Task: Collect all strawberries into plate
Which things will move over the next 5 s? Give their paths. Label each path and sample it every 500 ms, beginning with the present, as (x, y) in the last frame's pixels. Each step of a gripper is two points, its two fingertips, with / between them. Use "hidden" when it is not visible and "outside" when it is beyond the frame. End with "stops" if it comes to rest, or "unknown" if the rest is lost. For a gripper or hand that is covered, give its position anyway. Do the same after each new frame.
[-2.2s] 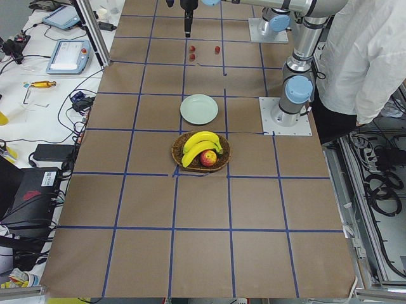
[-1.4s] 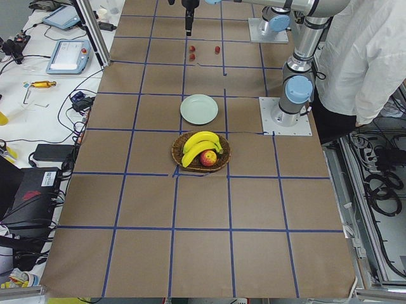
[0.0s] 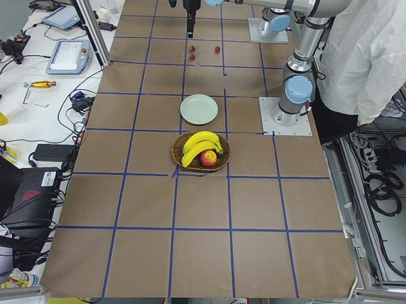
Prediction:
red strawberry: (192, 49) (192, 49) (192, 49) (190, 48) (187, 46) (192, 55) (198, 65) (202, 74) stops
robot's right gripper: (189, 17)/(191, 8) (190, 41)/(191, 33) (192, 50)/(193, 42) (192, 51)/(193, 45) (187, 48)/(187, 45) (188, 55)/(189, 53) (201, 73)/(202, 70) (198, 72)/(200, 64) (189, 60)/(191, 52) (189, 60)/(192, 52) (191, 61)/(192, 55)

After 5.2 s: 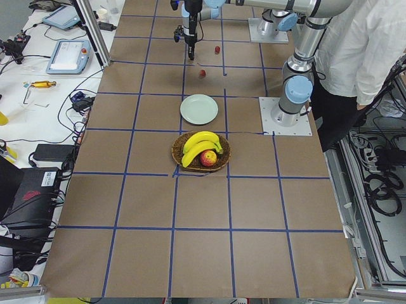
red strawberry: (192, 57) (196, 66) (200, 75) (204, 83) (208, 90) stops
red strawberry: (217, 49) (217, 49) (217, 49) (217, 49) (217, 49) (217, 49) (214, 49) (211, 49) (208, 49) (209, 63) (209, 76)
robot's right gripper: (190, 60)/(191, 56) (190, 65)/(191, 62) (198, 77)/(199, 75) (195, 77)/(197, 73) (190, 65)/(192, 58) (206, 52)/(206, 43) (216, 52)/(216, 43) (215, 51)/(215, 47) (206, 51)/(207, 48) (209, 66)/(210, 64) (207, 78)/(208, 75)

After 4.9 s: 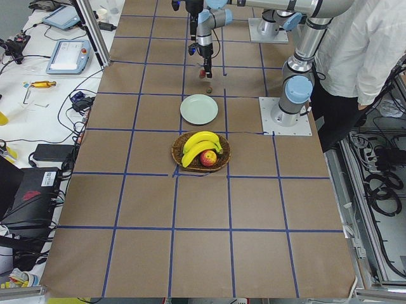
red strawberry: (209, 75) (207, 79) (204, 84) stops
robot's left gripper: (193, 41)/(194, 29) (193, 41)/(194, 29) (193, 41)/(194, 29) (193, 41)/(194, 29) (193, 42)/(194, 30) (194, 44)/(195, 33) (196, 58)/(197, 47) (199, 80)/(201, 69) (204, 92)/(206, 82) (207, 94)/(209, 85) (207, 95)/(210, 87)
robot's right gripper: (208, 77)/(208, 75) (206, 78)/(208, 73) (196, 58)/(197, 51) (195, 26)/(194, 18) outside outside outside outside stops

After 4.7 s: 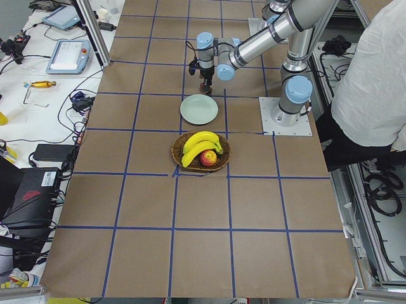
red strawberry: (209, 90) (209, 90) (206, 90) (199, 88) (195, 96) (194, 115) (194, 118) stops
red strawberry: (203, 85) (203, 85) (203, 85) (204, 85) (204, 85) (204, 85) (204, 85) (204, 85) (200, 90) (197, 95) (196, 99)
robot's left gripper: (208, 95)/(210, 86) (207, 95)/(211, 88) (207, 93)/(209, 90) (198, 88)/(200, 84) (197, 101)/(199, 97) (196, 102)/(199, 90) (200, 87)/(201, 76) (204, 89)/(205, 81) (201, 87)/(202, 84) (193, 96)/(194, 91) (196, 103)/(198, 94)

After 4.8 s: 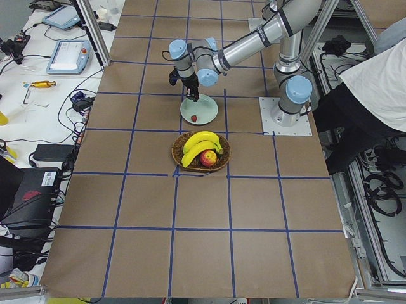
red strawberry: hidden hidden (202, 74) (201, 75) (197, 76) (193, 79) (192, 98) (191, 113) (194, 110) stops
red strawberry: (195, 98) (199, 99) (203, 101) stops
robot's left gripper: (196, 103)/(198, 96) (194, 93)/(195, 82) (198, 74)/(197, 63) (202, 76)/(202, 67) (201, 75)/(201, 71) (192, 81)/(193, 77) (193, 103)/(194, 99) (187, 96)/(190, 86) (182, 57)/(184, 45) (180, 44)/(182, 32) (183, 45)/(185, 33)

